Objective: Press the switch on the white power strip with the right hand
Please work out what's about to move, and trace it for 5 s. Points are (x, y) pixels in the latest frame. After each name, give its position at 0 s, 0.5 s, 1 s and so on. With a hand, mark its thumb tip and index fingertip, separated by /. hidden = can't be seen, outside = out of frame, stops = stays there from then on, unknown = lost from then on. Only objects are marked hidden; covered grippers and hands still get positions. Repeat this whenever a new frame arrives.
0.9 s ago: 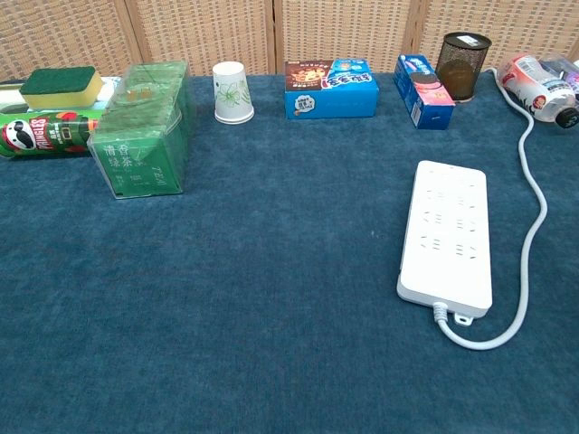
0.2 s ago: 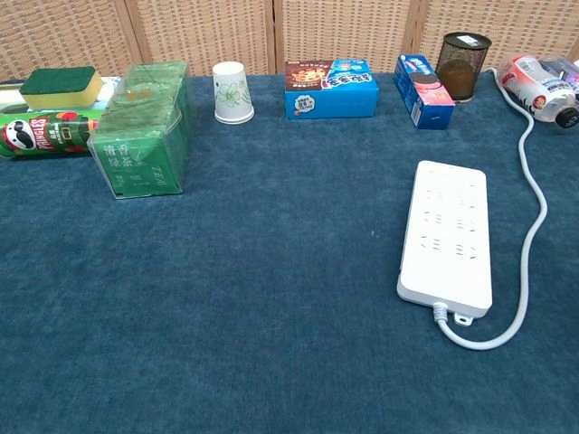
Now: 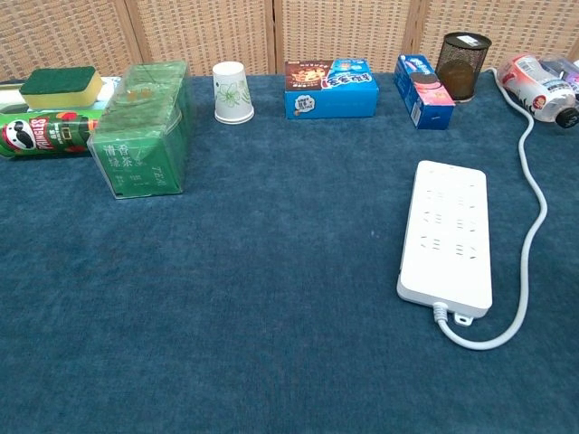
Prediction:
five-fingered robot hand: outside outside (573, 222)/(517, 220) (495, 247)/(448, 242) (476, 256)/(434, 251) (485, 265)/(443, 261) (497, 269)/(453, 266) (490, 272)/(449, 269) (487, 276)/(444, 269) (491, 263)/(447, 257) (538, 203)/(480, 192)

